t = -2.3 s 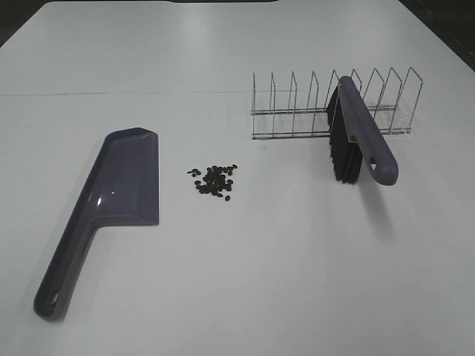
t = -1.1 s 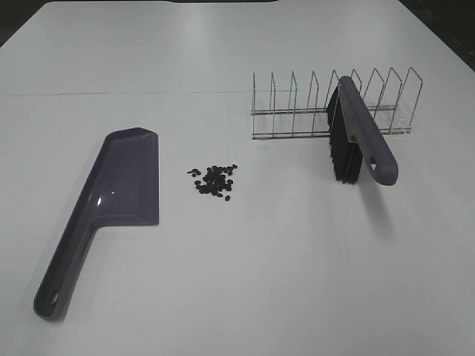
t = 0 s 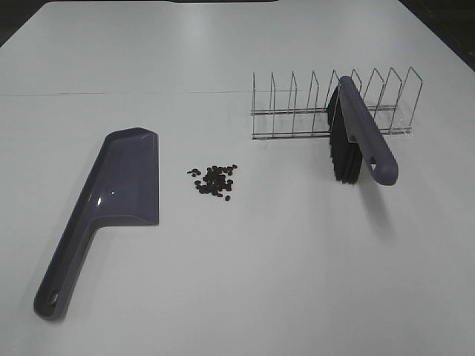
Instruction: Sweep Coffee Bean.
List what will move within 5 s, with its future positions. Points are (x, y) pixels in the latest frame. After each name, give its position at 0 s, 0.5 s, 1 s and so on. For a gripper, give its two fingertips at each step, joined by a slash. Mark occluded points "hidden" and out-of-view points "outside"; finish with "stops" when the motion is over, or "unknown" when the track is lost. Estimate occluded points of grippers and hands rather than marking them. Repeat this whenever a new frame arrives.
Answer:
left gripper: outside outside outside outside outside outside outside (16, 253)/(97, 250) (40, 244)/(108, 243) (53, 240)/(100, 241) (60, 238)/(89, 241)

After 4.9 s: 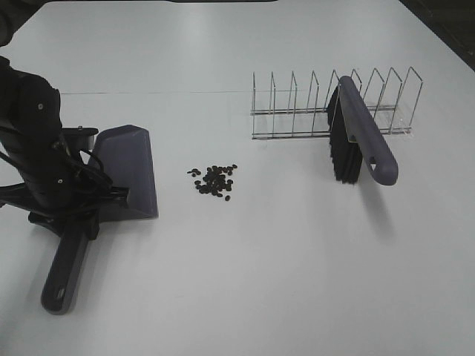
purple-gray dustpan: (103, 203) (84, 207) (75, 194) (77, 220) stops
left gripper: (64, 237)/(94, 240) (36, 238)/(64, 245) (20, 221)/(50, 229) (23, 250)/(54, 257) (23, 250)/(55, 257) (23, 251)/(55, 258) (23, 252)/(55, 259) (24, 253)/(56, 260) (26, 254)/(59, 260) stops
right gripper: outside outside outside outside outside outside outside (319, 108)/(376, 113) (323, 122)/(374, 123) (329, 131)/(372, 129) (339, 130)/(368, 126)

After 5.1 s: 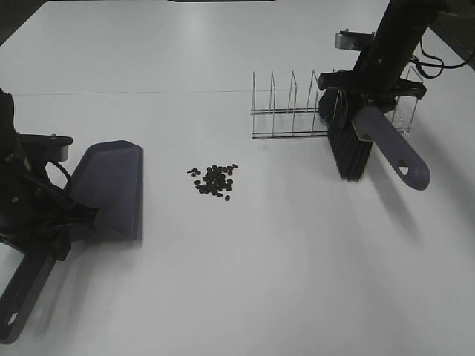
purple-gray dustpan: (79, 222) (78, 219) (94, 208) (123, 217) (126, 219) stops
purple-gray brush with black bristles: (367, 133) (395, 103) (362, 106) (363, 110) (351, 141) (321, 175) (266, 190) (238, 201) (207, 203) (188, 188) (224, 158)
pile of dark coffee beans: (214, 182) (214, 182) (214, 182) (214, 182) (214, 182) (214, 182) (214, 182) (204, 183) (199, 183) hidden (151, 189)
left gripper: (29, 255)/(62, 260) (29, 252)/(61, 257) (45, 238)/(75, 245) (76, 248)/(105, 254) (80, 250)/(109, 257) stops
right gripper: (342, 129)/(367, 125) (363, 97)/(393, 92) (325, 100)/(357, 93) (325, 106)/(357, 98) (315, 138)/(343, 129) (286, 171)/(312, 160) (239, 181)/(264, 174) (211, 187)/(236, 183) (184, 188)/(210, 185) (169, 175)/(196, 174) (199, 149)/(226, 144)

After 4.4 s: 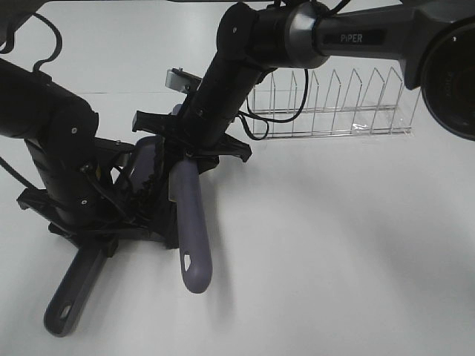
purple-gray brush with black bristles: (180, 194) (217, 164) (248, 142) (277, 145) (281, 175) (255, 201) (220, 206) (191, 184) (185, 146) (243, 104) (335, 116)
right gripper: (163, 180)/(190, 179) (193, 154)/(220, 150) (222, 136)/(248, 128) (250, 140)/(273, 131) (252, 168)/(274, 158) (223, 198)/(244, 186) (186, 204)/(209, 192) (160, 181)/(187, 169) (158, 142)/(188, 132) (212, 96)/(245, 87) (300, 106)/(334, 98)

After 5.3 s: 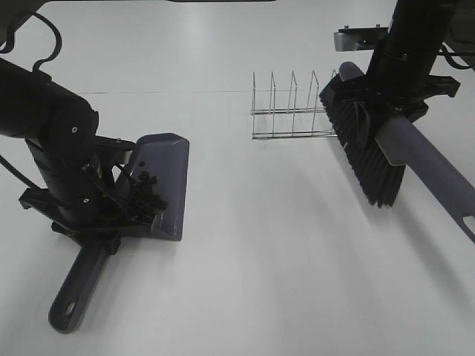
purple-gray dustpan: (128, 216) (127, 217) (126, 219) (125, 220) (125, 220) (125, 220) (124, 221) (124, 222) (123, 222) (130, 215) (141, 202)
purple-gray brush with black bristles: (398, 154) (402, 181) (396, 176) (386, 161) (375, 145) (366, 126) (363, 124) (363, 125) (364, 123) stops
pile of dark coffee beans: (145, 191) (143, 192) (142, 193) (142, 194) (142, 194) (142, 194) (141, 194) (140, 195) (140, 196) (145, 190) (154, 182)
left gripper: (82, 247)/(112, 254) (82, 249)/(111, 256) (80, 251)/(110, 259) (80, 251)/(110, 259) (80, 251)/(110, 259) (80, 251)/(110, 259) (79, 253)/(109, 261) (79, 255)/(108, 262) (79, 255)/(108, 262) (86, 247)/(115, 254) (96, 233)/(133, 240)
right gripper: (363, 147)/(396, 139) (369, 177)/(399, 168) (366, 169)/(393, 161) (358, 155)/(384, 149) (349, 140)/(375, 135) (344, 123)/(369, 119) (342, 123)/(367, 118) (339, 113)/(368, 110) (336, 91)/(371, 92) (340, 55)/(380, 59) (343, 29)/(383, 34)

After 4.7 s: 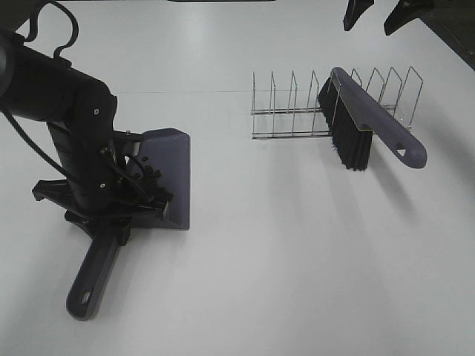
purple-gray dustpan: (136, 208) (146, 198) stops
left gripper: (94, 240)/(122, 245) (98, 228)/(143, 235) (77, 200)/(134, 208) (15, 132)/(47, 140) outside outside outside outside outside outside outside
right gripper: (347, 30)/(387, 35) (340, 27)/(380, 33) (389, 10)/(430, 13) (414, 34)/(465, 40) outside outside outside outside outside outside outside

